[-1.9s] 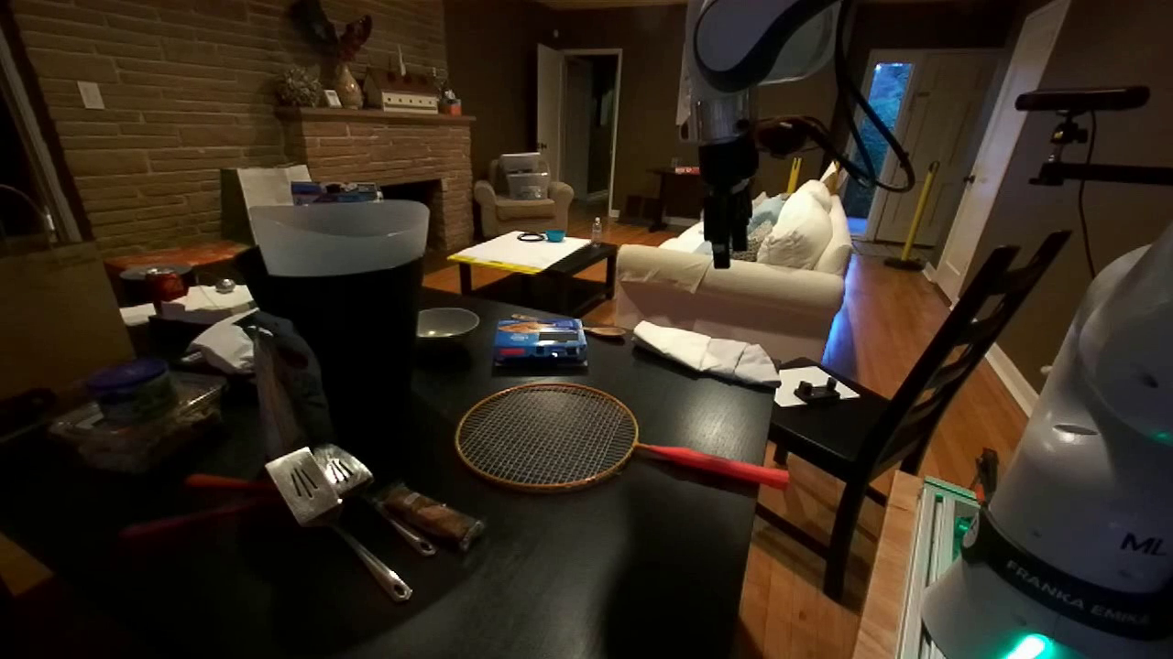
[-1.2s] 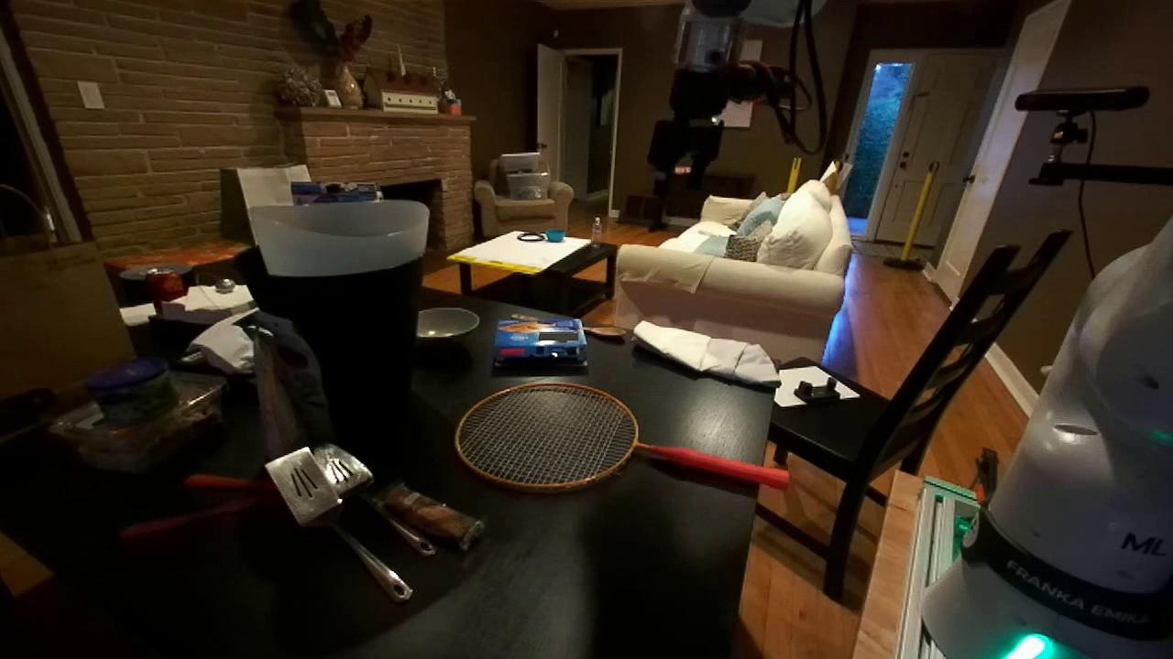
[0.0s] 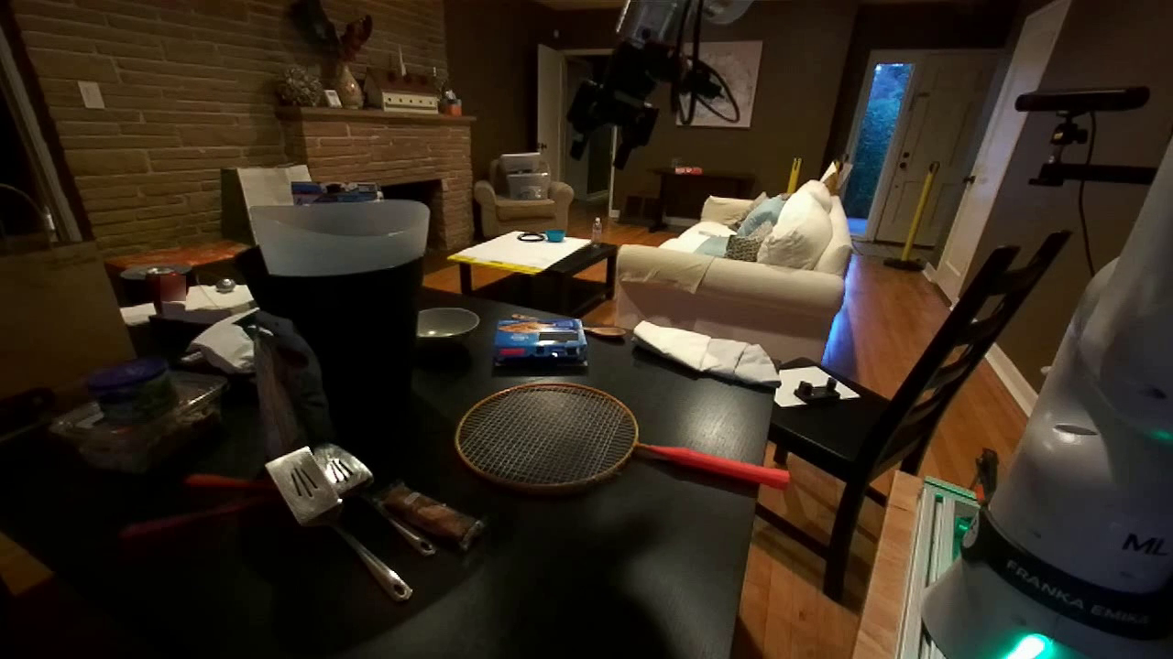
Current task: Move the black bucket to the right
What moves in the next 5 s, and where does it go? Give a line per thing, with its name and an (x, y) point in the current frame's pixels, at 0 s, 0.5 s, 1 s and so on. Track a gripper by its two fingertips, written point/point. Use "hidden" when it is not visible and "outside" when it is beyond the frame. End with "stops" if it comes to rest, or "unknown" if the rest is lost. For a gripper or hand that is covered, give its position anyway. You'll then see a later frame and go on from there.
black bucket with white liner: (343, 333) (343, 333) (343, 333) (342, 333) (341, 332) (337, 330) (334, 328) (335, 323) (348, 287) (390, 214) (427, 184)
gripper: (617, 168)/(577, 159) (528, 196)/(485, 178) (500, 196)/(459, 177) (482, 236)/(439, 219) (475, 254)/(430, 238) (449, 261)/(404, 246) (437, 285)/(413, 280) (428, 277)/(423, 276) (427, 248)/(424, 247) (461, 188)/(458, 186) (514, 149)/(510, 147)

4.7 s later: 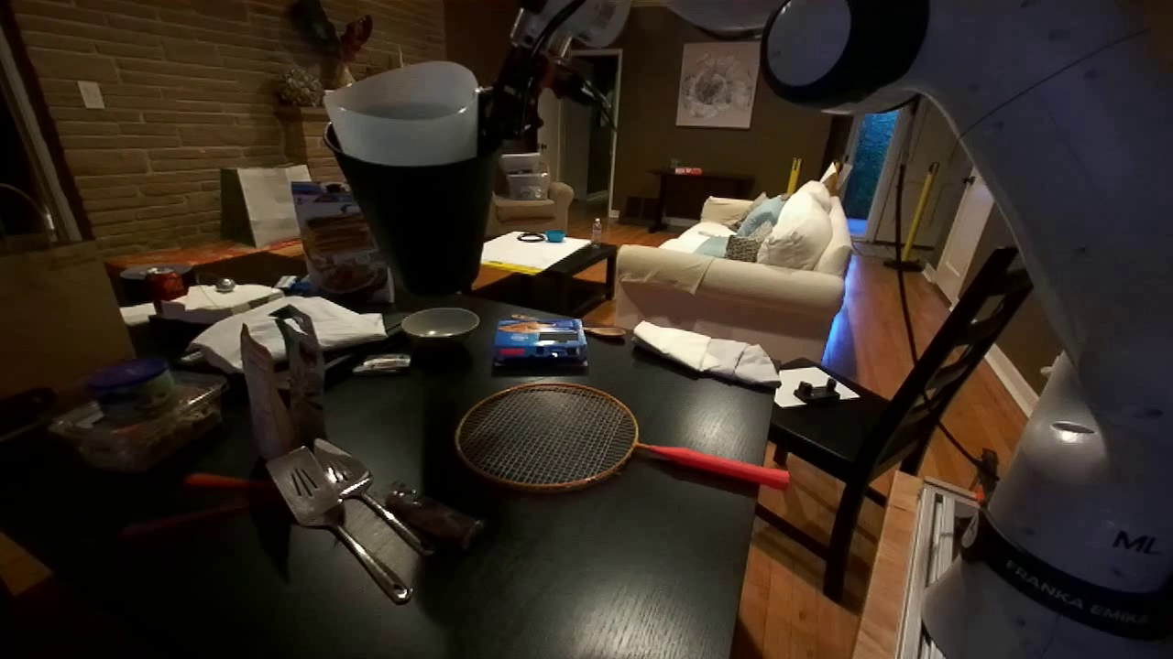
black bucket with white liner: (416, 178) (438, 189) (495, 203) (523, 156) (546, 172) (569, 199) (603, 213) (623, 236) (624, 266) (622, 284) (620, 303)
gripper: (494, 155)/(491, 154) (509, 165)/(505, 164) (564, 176)/(561, 175) (595, 140)/(591, 138) (625, 149)/(621, 148) (642, 169)/(638, 168) (677, 201)/(673, 200) (702, 214)/(698, 213) (692, 255)/(688, 253) (688, 267)/(684, 265) (687, 275)/(684, 272)

